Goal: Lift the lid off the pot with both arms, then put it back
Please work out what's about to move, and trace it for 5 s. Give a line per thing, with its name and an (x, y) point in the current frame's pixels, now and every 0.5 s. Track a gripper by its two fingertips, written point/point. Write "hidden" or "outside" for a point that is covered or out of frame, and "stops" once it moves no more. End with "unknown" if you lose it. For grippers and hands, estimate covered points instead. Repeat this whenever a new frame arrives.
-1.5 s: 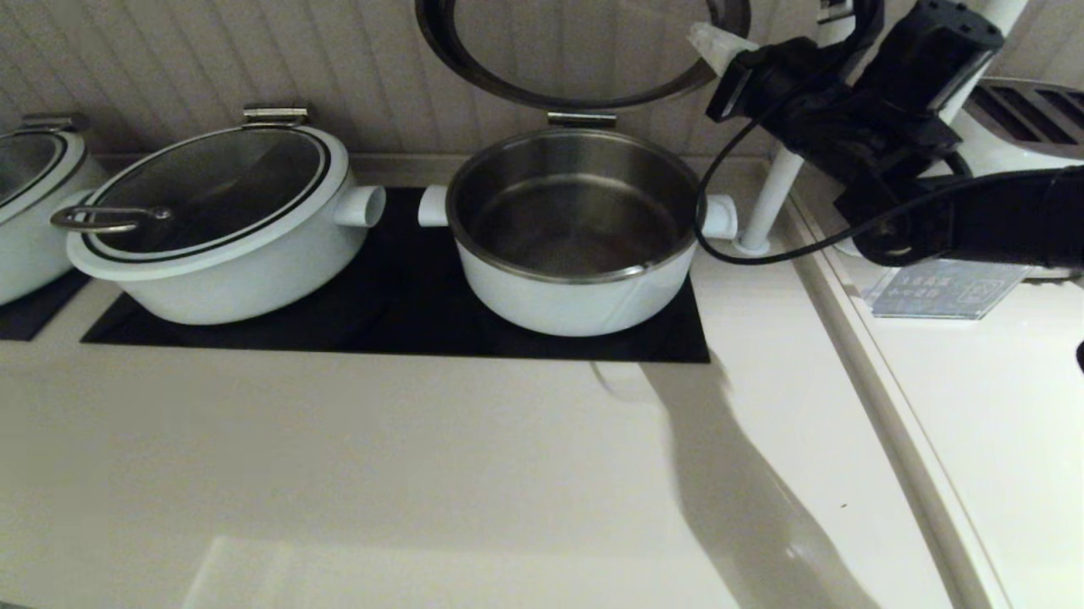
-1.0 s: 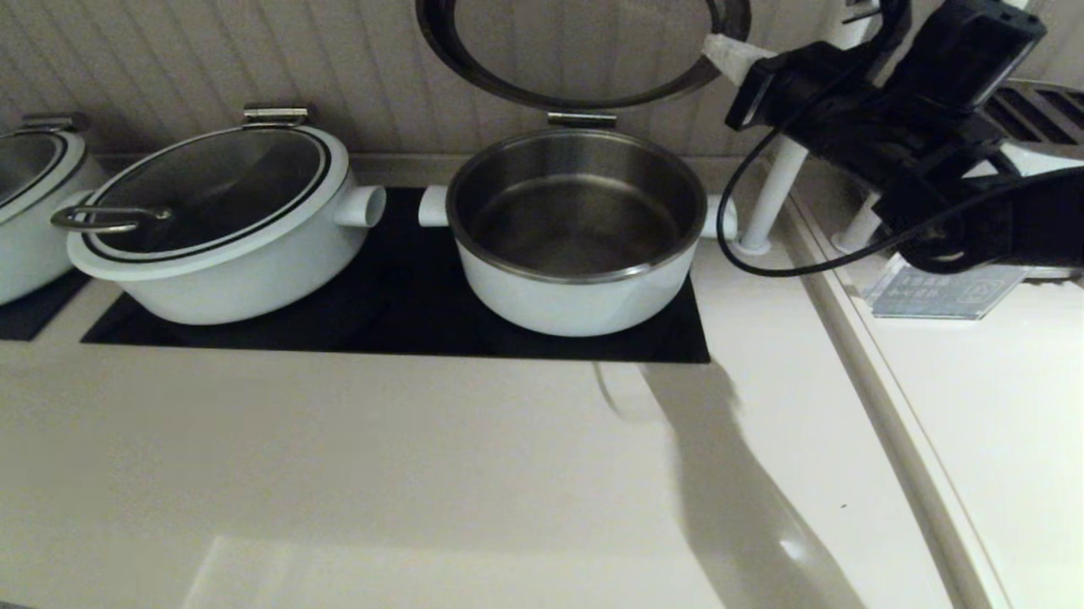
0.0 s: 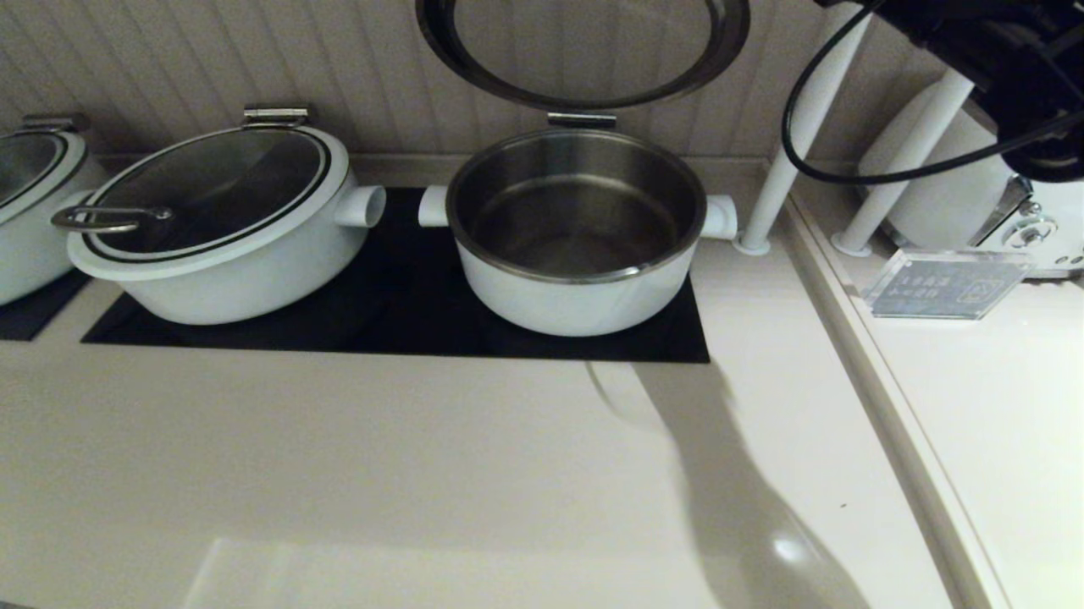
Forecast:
glass pot lid with white rim: (583, 10) (583, 10) (583, 10) (583, 10) (582, 11) (581, 16) (580, 19) (579, 23) (579, 45) (578, 66) (577, 83)
robot's right gripper: outside outside outside outside outside outside outside outside outside (704, 29)/(706, 28) (703, 52)/(706, 50)

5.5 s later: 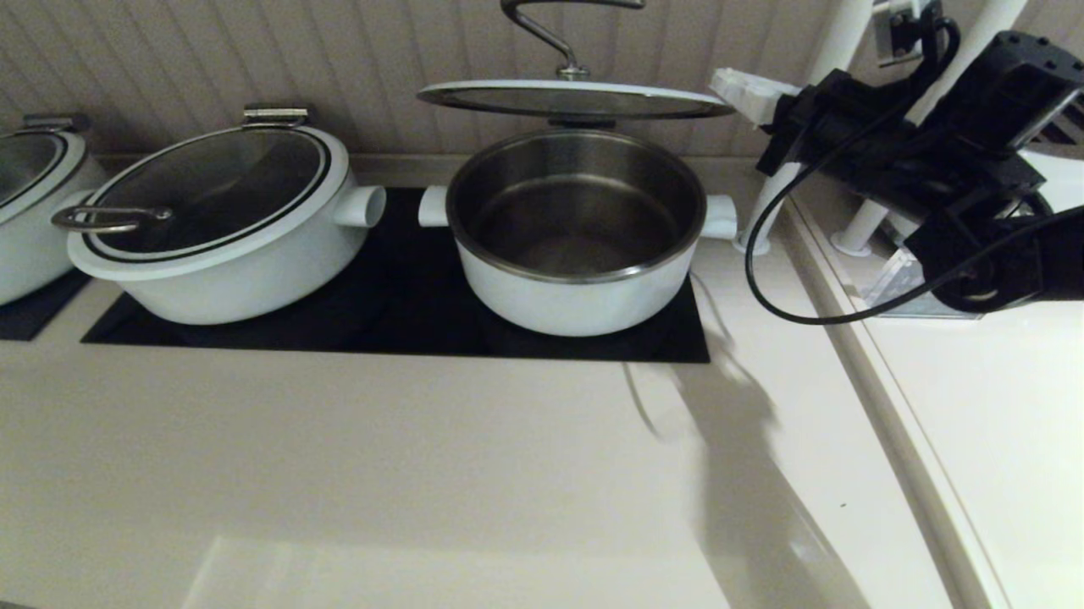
glass pot lid with white rim: (576, 96) (573, 115) (572, 139) (572, 170) (572, 189) (572, 201) stops
robot's right gripper: (702, 71)/(704, 69) (693, 103)/(695, 102) (675, 123)/(677, 122) (660, 175)/(662, 173) (654, 214)/(656, 213) (644, 238)/(646, 236) (643, 242)/(645, 240) (656, 225)/(658, 224) (737, 192)/(739, 191) (845, 277)/(848, 275) (956, 416)/(960, 414)

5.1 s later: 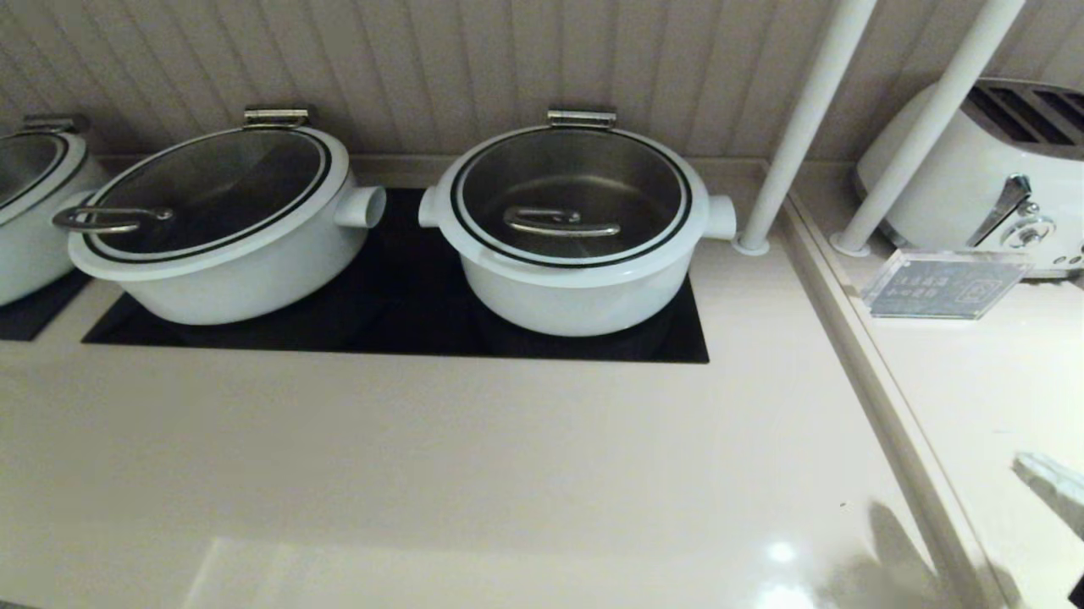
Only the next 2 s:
robot's right gripper: (996, 453)/(1000, 452) outside outside stops

